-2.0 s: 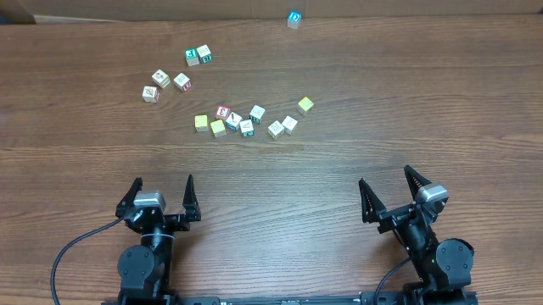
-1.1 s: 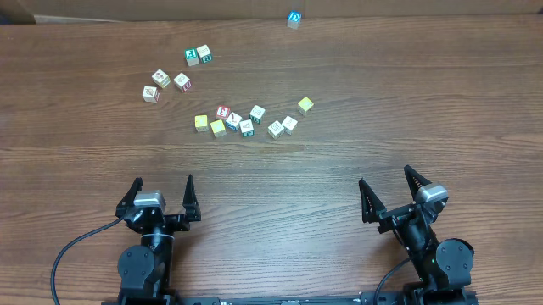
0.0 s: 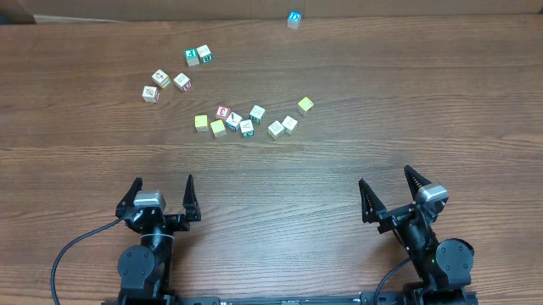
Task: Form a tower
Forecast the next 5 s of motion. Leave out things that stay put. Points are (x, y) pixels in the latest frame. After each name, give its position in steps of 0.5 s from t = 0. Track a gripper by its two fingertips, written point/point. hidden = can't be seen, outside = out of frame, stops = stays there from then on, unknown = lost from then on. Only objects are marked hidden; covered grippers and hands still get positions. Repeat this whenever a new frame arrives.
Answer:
robot's left gripper: (142, 180)/(187, 178) (142, 180)/(187, 178) (142, 180)/(187, 178) (142, 180)/(187, 178) (142, 180)/(187, 178) (142, 180)/(187, 178) (142, 180)/(187, 178) (142, 180)/(187, 178) (142, 180)/(187, 178) (141, 179)/(186, 177) (87, 185)/(150, 187)

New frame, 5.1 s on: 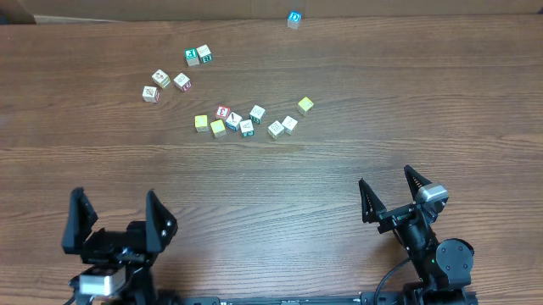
robot's left gripper: (80, 189)/(145, 192) (23, 169)/(118, 186) (95, 21)/(171, 42) (166, 43)/(213, 50) (186, 85)/(224, 86) (204, 111)/(221, 111) (209, 112)/(228, 114) (207, 102)/(228, 104) (209, 106)/(230, 108) (218, 107)/(234, 110) (214, 110)/(230, 114)

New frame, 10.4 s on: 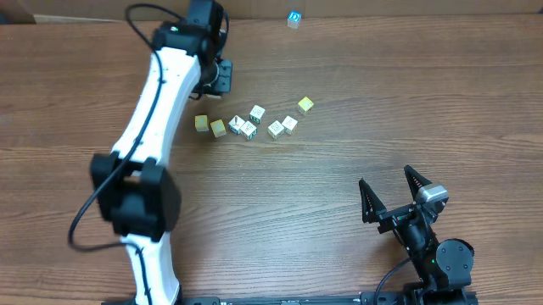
red number 3 block: (214, 91) (233, 117) (252, 142) (269, 167) stops
robot's left gripper: (210, 87)/(217, 87) (212, 107)/(220, 106) (249, 140)/(257, 139) (265, 166)/(272, 165) (259, 169)/(265, 168) (261, 167)/(267, 166) (261, 166)/(268, 165) (261, 167)/(268, 167) (256, 167)/(272, 166) (254, 166)/(274, 165) (250, 148)/(264, 146)

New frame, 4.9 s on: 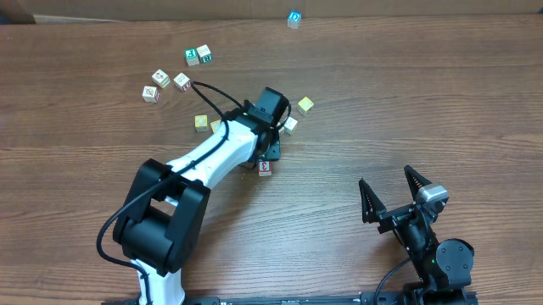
white picture block: (289, 125) (289, 125) (289, 125) (289, 125) (289, 125) (293, 122) (299, 118) (305, 114) stops
robot's left gripper: (250, 153)/(269, 152) (247, 141)/(259, 140) (248, 139)/(258, 138) (236, 119)/(246, 117) (192, 91)/(204, 89) (237, 101)/(250, 101) (270, 142)/(279, 144) (279, 115)/(294, 118) (276, 114)/(289, 117) (276, 115)/(288, 118) (274, 118)/(282, 120)

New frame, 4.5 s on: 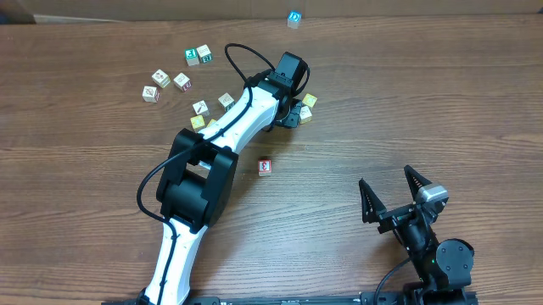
white picture block: hidden hidden (277, 128) (279, 140) (279, 140) (278, 141) hidden hidden hidden hidden hidden
robot's left gripper: (276, 115)/(288, 118) (274, 118)/(282, 120) (276, 127)/(283, 128) (271, 139)/(285, 140) (271, 139)/(285, 140) (272, 142)/(279, 143) (267, 131)/(275, 131) (255, 131)/(264, 130) (251, 152)/(260, 150) (255, 164)/(263, 162) (262, 164)/(270, 163)

